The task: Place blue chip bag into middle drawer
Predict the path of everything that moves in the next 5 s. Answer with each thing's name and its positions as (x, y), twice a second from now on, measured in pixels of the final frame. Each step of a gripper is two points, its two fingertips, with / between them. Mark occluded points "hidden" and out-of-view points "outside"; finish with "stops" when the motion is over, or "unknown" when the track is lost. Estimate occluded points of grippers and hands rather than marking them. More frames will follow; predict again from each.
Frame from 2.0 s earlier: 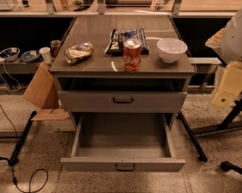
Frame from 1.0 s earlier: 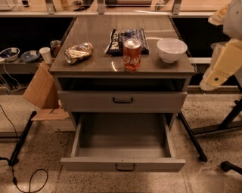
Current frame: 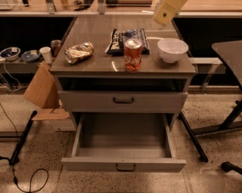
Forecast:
robot gripper with yellow fingers: (156, 26)/(173, 0) (133, 17)/(149, 0) (123, 15)/(138, 0) (106, 15)/(121, 0) (94, 20)/(109, 0) (84, 26)/(99, 0) (74, 32)/(90, 0) (86, 38)/(100, 5) (92, 42)/(107, 12) (87, 41)/(104, 14) (86, 41)/(104, 15)

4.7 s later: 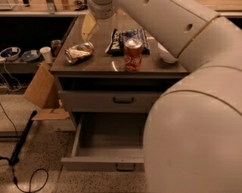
robot gripper with yellow fingers: (86, 41)/(103, 14) (86, 41)/(104, 15) (86, 42)/(104, 17) (87, 42)/(106, 18) (91, 46)/(109, 22) (95, 50)/(114, 26) (100, 51)/(119, 28) (104, 52)/(122, 29) (103, 53)/(123, 31) (103, 53)/(123, 32) (102, 54)/(123, 34)

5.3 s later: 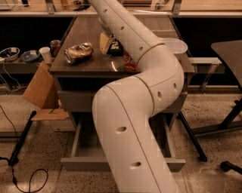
blue chip bag: (127, 42) (128, 43) (128, 43) (128, 37) (129, 32) (132, 28) (134, 25) (124, 22) (119, 17) (114, 15) (110, 17)
robot gripper with yellow fingers: (105, 54)/(122, 35) (111, 49)/(118, 39) (114, 45)/(117, 41) (116, 38)/(118, 36) (118, 32)/(121, 29) (122, 24)/(125, 22) (125, 17)/(128, 14) (117, 13)/(120, 10) (112, 8)/(115, 5) (107, 5)/(110, 2) (103, 7)/(106, 3)

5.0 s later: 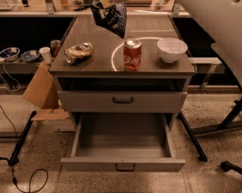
blue chip bag: (110, 17) (105, 20) (99, 24) (94, 29) (91, 39) (92, 53) (93, 67) (92, 68) (91, 74) (90, 92) (91, 110)
robot gripper with yellow fingers: (103, 7)/(106, 3) (98, 8)/(101, 4) (94, 14)/(96, 10) (89, 22)/(92, 17) (87, 33)/(89, 28) (87, 48)/(89, 43) (88, 61)/(90, 57) (87, 63)/(89, 58) (87, 70)/(89, 66) (88, 89)/(90, 85) (88, 108)/(90, 104)

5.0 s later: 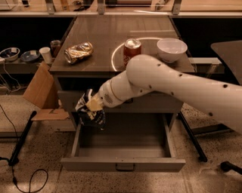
blue chip bag: (91, 110) (90, 116) (90, 120) (92, 122) (94, 125) (94, 127) (94, 129) (93, 133) (92, 134) (91, 136) (92, 138)
robot gripper with yellow fingers: (88, 108)/(90, 104) (86, 114)/(89, 111) (85, 118)/(88, 115) (85, 121)/(87, 118) (84, 124)/(87, 121) (85, 126)/(87, 123) (84, 127)/(87, 125) (85, 131)/(87, 128) (84, 132)/(86, 130) (82, 134)/(85, 131) (84, 136)/(86, 133)

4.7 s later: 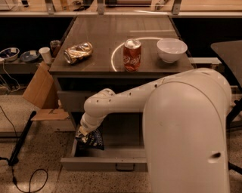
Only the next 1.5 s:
blue chip bag: (90, 137) (92, 139) (95, 141) (96, 143)
robot gripper with yellow fingers: (82, 134)/(85, 132) (84, 136)/(87, 134) (87, 139)/(89, 136) (88, 140)/(91, 138)

